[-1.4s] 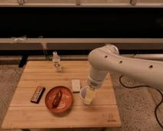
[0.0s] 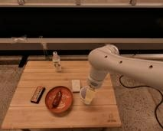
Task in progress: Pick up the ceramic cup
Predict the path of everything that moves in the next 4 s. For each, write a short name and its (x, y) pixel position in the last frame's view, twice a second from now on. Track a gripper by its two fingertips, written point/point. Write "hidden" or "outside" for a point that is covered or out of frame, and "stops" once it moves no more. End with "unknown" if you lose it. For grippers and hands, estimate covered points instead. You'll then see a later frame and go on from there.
white ceramic cup: (86, 95) (86, 95) (86, 95) (86, 95) (86, 95) (86, 95) (87, 95) (88, 94) (90, 94)
robot's right gripper: (87, 102)/(91, 84) (87, 102)/(91, 84) (87, 102)/(92, 84) (87, 105)/(92, 88) (84, 107)/(90, 91) (82, 111)/(87, 95) (83, 109)/(86, 101) (86, 104)/(86, 103) (86, 98)/(87, 97)

